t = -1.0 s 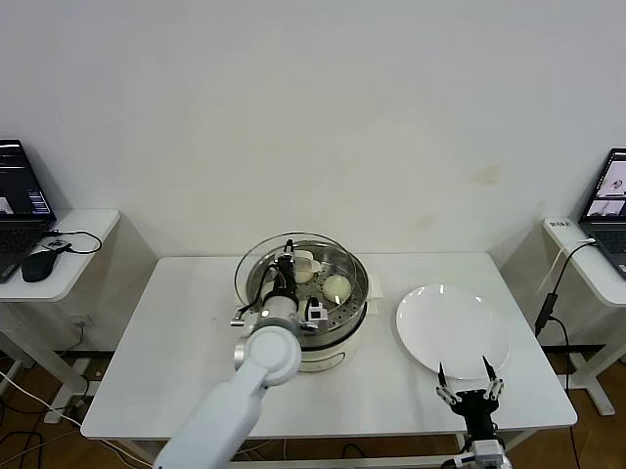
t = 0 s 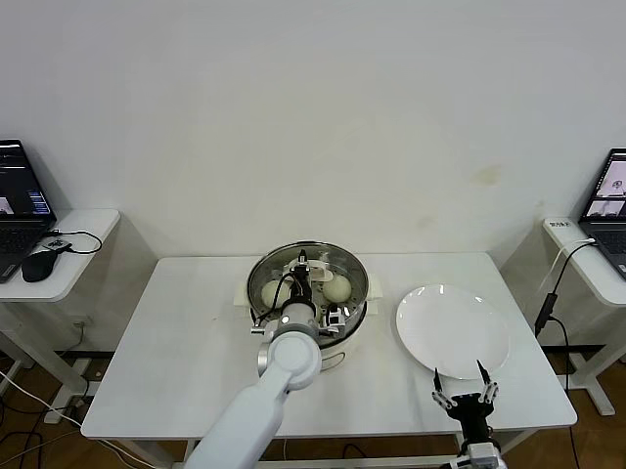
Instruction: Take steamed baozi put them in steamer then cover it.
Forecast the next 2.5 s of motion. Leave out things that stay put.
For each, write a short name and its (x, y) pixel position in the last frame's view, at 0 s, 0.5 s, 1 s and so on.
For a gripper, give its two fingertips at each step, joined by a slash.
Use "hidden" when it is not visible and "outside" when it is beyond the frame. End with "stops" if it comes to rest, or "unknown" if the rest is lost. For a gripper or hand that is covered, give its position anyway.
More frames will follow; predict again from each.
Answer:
robot's left gripper: (304, 249)/(304, 252) (299, 244)/(301, 260) (281, 259)/(293, 289) (184, 303)/(225, 324) (145, 344)/(190, 348) (140, 353)/(184, 353)
robot's right gripper: (479, 362)/(438, 368) (475, 364)/(434, 370) (479, 365)/(438, 371) (472, 366)/(432, 375) (469, 373)/(429, 382) (469, 372)/(428, 380)

